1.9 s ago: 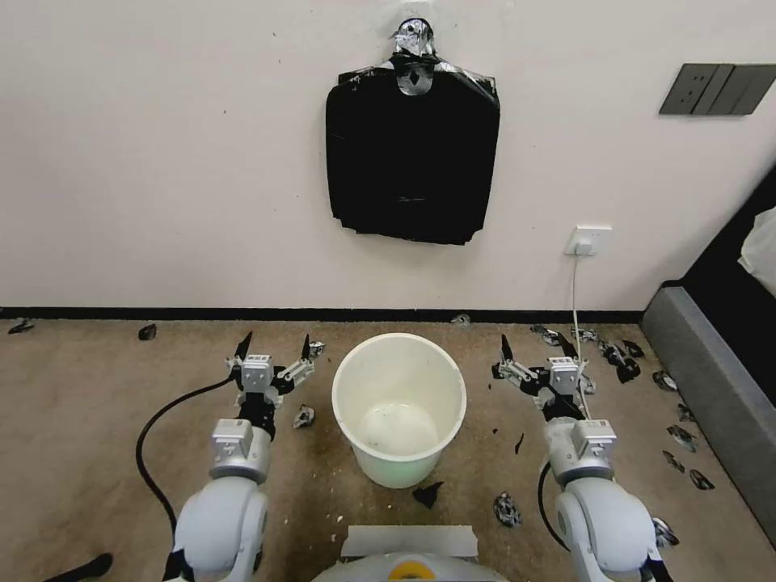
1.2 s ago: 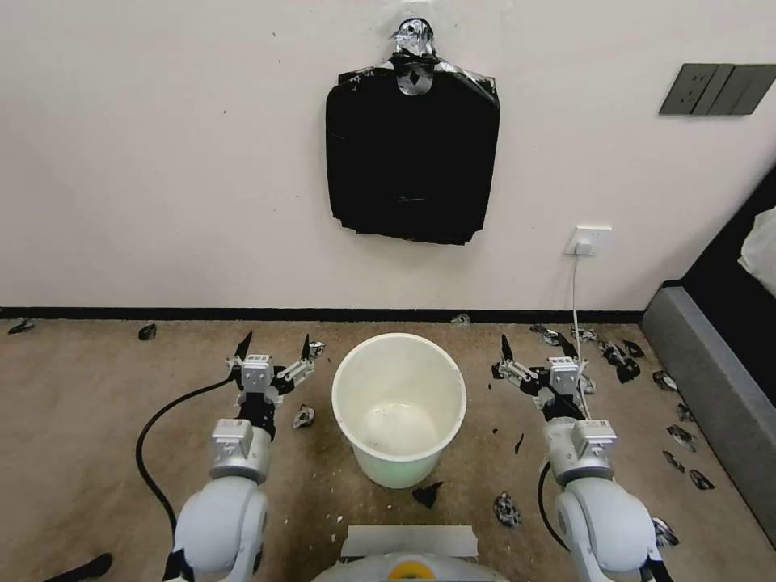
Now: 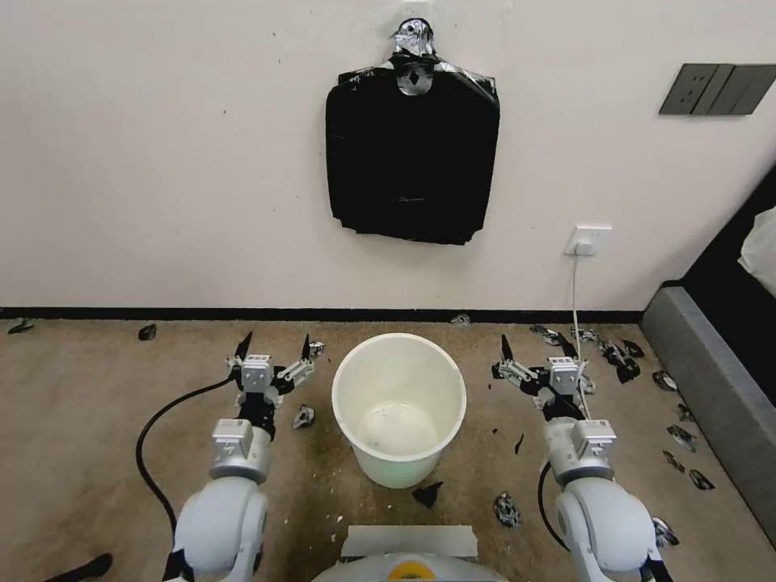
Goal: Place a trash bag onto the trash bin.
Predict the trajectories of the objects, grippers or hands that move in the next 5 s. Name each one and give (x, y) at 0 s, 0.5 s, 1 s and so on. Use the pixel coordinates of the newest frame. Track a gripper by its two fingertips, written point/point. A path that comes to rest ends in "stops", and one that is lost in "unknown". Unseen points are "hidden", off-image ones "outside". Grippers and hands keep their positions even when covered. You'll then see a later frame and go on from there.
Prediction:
robot's left gripper: (252, 337)/(307, 339) (252, 337)/(307, 339) (252, 337)/(307, 339) (241, 340)/(300, 339) (216, 344)/(290, 342) (215, 345)/(287, 344) (217, 342)/(284, 346) (208, 355)/(276, 357) (194, 358)/(265, 357) (186, 358)/(257, 355) (185, 356)/(256, 353)
robot's right gripper: (560, 336)/(504, 337) (560, 336)/(504, 337) (560, 336)/(504, 337) (572, 331)/(513, 332) (599, 310)/(525, 312) (576, 308)/(510, 305) (484, 247)/(433, 249) (427, 145)/(393, 121) (423, 97)/(408, 54) (410, 76)/(395, 32) (407, 61)/(398, 27)

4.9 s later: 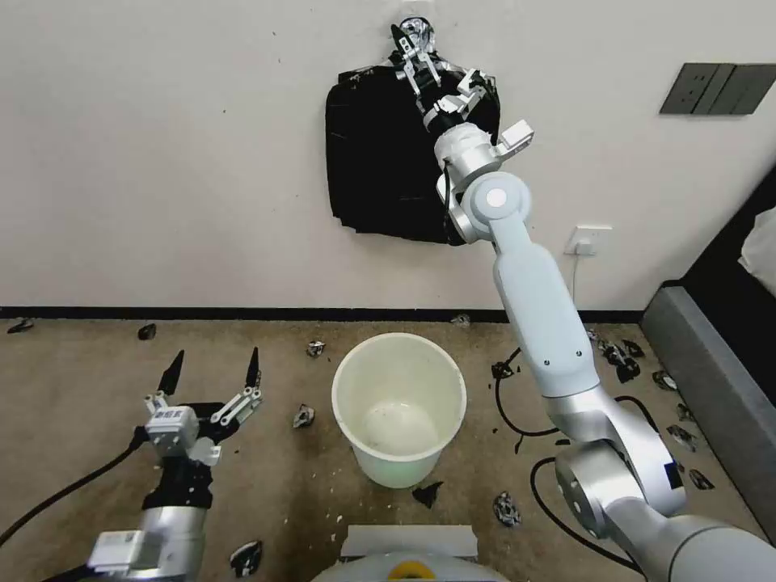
robot's left gripper: (185, 356)/(256, 353) (186, 357)/(257, 353) (186, 353)/(257, 350) (189, 354)/(260, 351) (196, 351)/(267, 348) (197, 347)/(268, 344) (199, 342)/(272, 340) (202, 337)/(275, 337) (203, 334)/(276, 334) (204, 327)/(278, 329) (221, 276)/(292, 288)
robot's right gripper: (407, 66)/(395, 26) (409, 59)/(404, 44) (406, 58)/(406, 58) (393, 106)/(393, 106) (383, 183)/(383, 183) (372, 221)/(371, 221) (368, 256)/(368, 256) (367, 279)/(367, 279) (363, 296)/(363, 296) (364, 304)/(363, 304) (357, 283)/(357, 283)

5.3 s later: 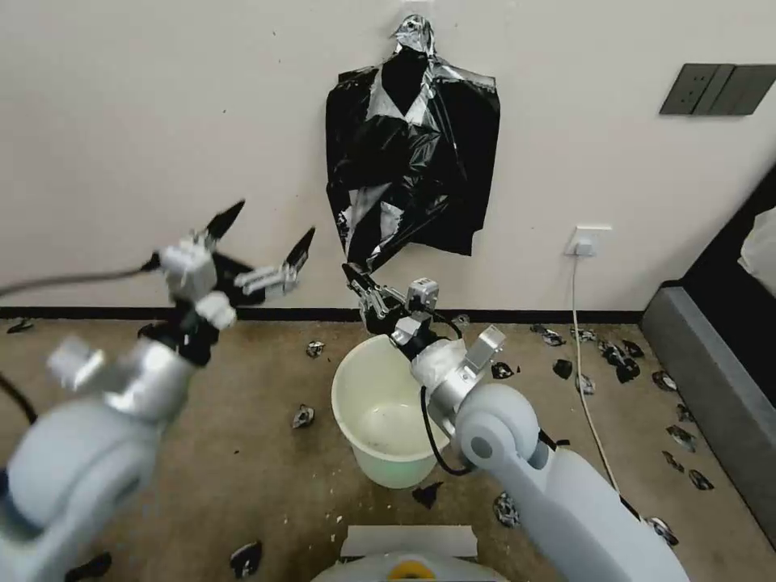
robot's left gripper: (245, 208)/(313, 235) (304, 151)/(361, 191) (332, 142)/(380, 191) (347, 156)/(387, 207) (346, 143)/(380, 191) (342, 161)/(355, 178) (325, 165)/(326, 165) (322, 143)/(322, 143) (324, 139)/(324, 139) stops
robot's right gripper: (346, 267)/(346, 267) (344, 268)/(343, 268) (345, 267)/(344, 267) (351, 265)/(351, 265) (352, 264)/(352, 264) (352, 259)/(351, 259) (354, 256)/(354, 256) (383, 239)/(378, 240) (464, 211)/(424, 225) (427, 176)/(371, 215) (426, 194)/(394, 225)

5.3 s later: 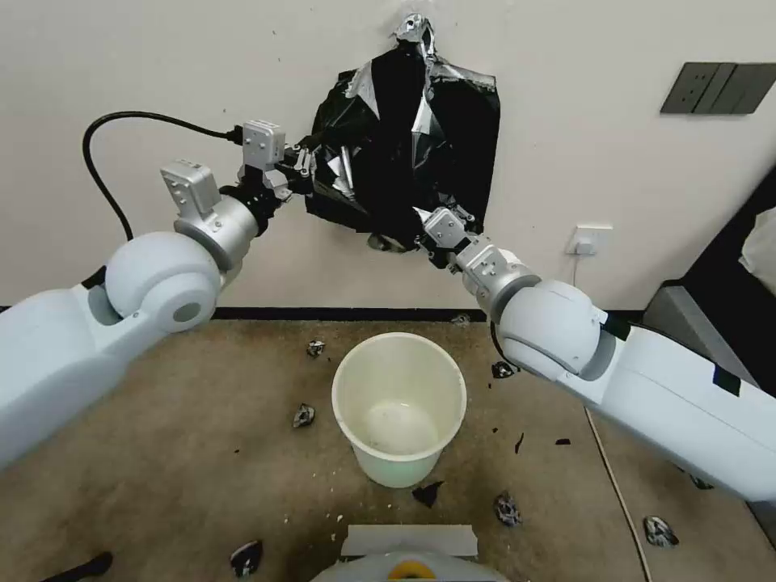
black trash bag: (394, 149) (395, 149) (403, 148) (405, 148) (405, 149) (405, 152) (395, 185) (385, 219) (391, 253) (401, 309) (404, 339)
robot's left gripper: (328, 137)/(328, 137) (329, 140)/(329, 140) (316, 163)/(331, 167) (310, 192)/(357, 204) (325, 183)/(358, 192) (331, 175)/(334, 175) (318, 180)/(319, 181) (323, 214)/(323, 214) (341, 245)/(341, 245) (358, 295)/(358, 295) (372, 331)/(372, 331)
robot's right gripper: (434, 205)/(418, 220) (432, 203)/(432, 203) (426, 170)/(426, 170) (418, 154)/(418, 154) (422, 155)/(422, 155) (423, 163)/(423, 163) (415, 198)/(415, 198) (423, 238)/(423, 238) (441, 256)/(441, 256) (462, 306)/(462, 306) (481, 320)/(480, 320)

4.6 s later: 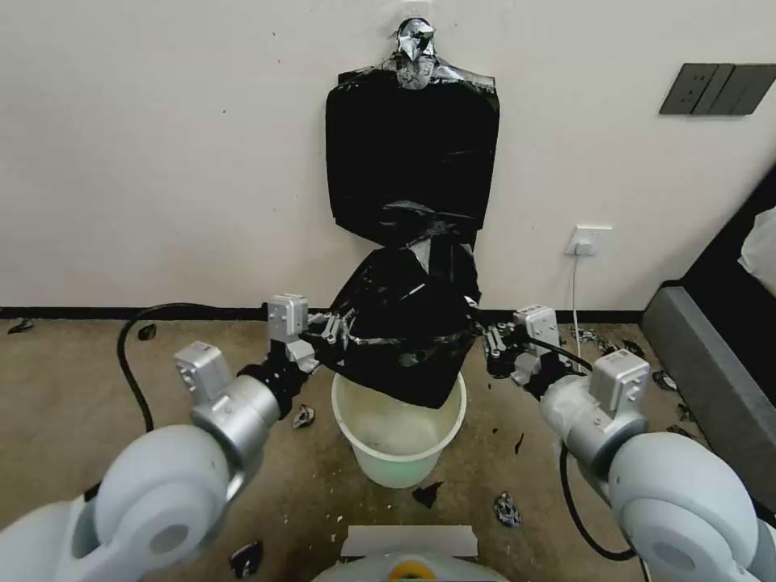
black trash bag: (403, 321) (404, 344) (406, 367) (406, 390) (403, 408) (398, 424) (393, 415) stops
robot's left gripper: (360, 299)/(361, 299) (372, 335)/(372, 335) (355, 388)/(355, 388) (346, 422)/(346, 422) (341, 454)/(342, 454) (329, 456)/(329, 456) (322, 442)/(322, 442) (308, 453)/(333, 448) (284, 460)/(336, 452) (273, 455)/(330, 451) (262, 440)/(323, 450)
robot's right gripper: (470, 308)/(470, 308) (478, 327)/(478, 327) (467, 386)/(466, 386) (469, 427)/(469, 427) (469, 451)/(469, 451) (453, 437)/(452, 436) (460, 429)/(460, 429) (470, 437)/(451, 438) (493, 444)/(445, 447) (511, 459)/(454, 465) (533, 406)/(475, 419)

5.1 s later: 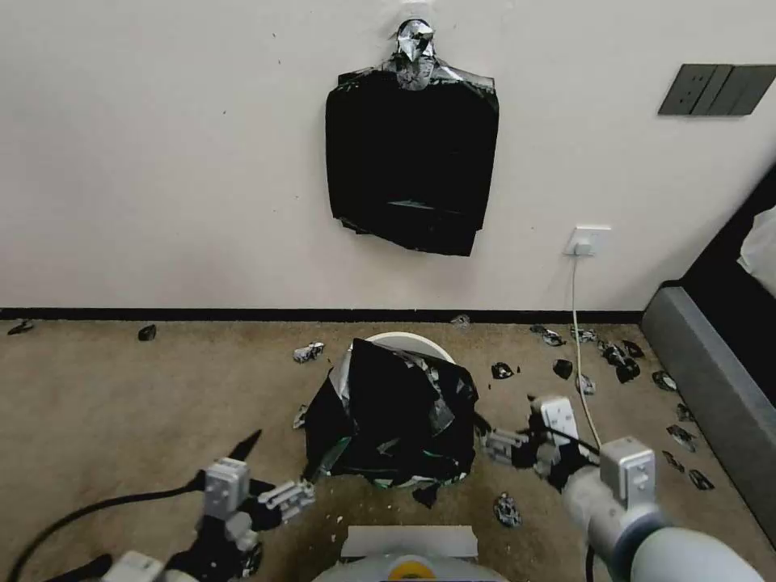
black trash bag: (392, 416) (393, 416) (392, 416) (391, 417) (386, 420) (376, 418) (372, 398) (382, 400) (379, 399) (375, 397) (372, 397)
pale green trash bin: (398, 407) (398, 407) (398, 407) (397, 408) (395, 409) (390, 405) (393, 388) (403, 393) (401, 396) stops
robot's left gripper: (259, 436)/(320, 449) (212, 394)/(278, 398) (195, 401)/(264, 409) (177, 403)/(248, 404) (175, 408)/(246, 406) (171, 407)/(242, 404) (174, 399)/(243, 396) (172, 394)/(242, 391) (169, 392)/(239, 389) (171, 392)/(241, 389) (181, 395)/(249, 391)
robot's right gripper: (530, 395)/(472, 408) (502, 309)/(460, 330) (438, 302)/(410, 328) (414, 332)/(395, 356) (405, 345)/(398, 354) (404, 341)/(403, 343) (432, 341)/(430, 341) (454, 348)/(452, 348) (455, 375)/(453, 375) (452, 386)/(449, 385) (462, 389)/(448, 384)

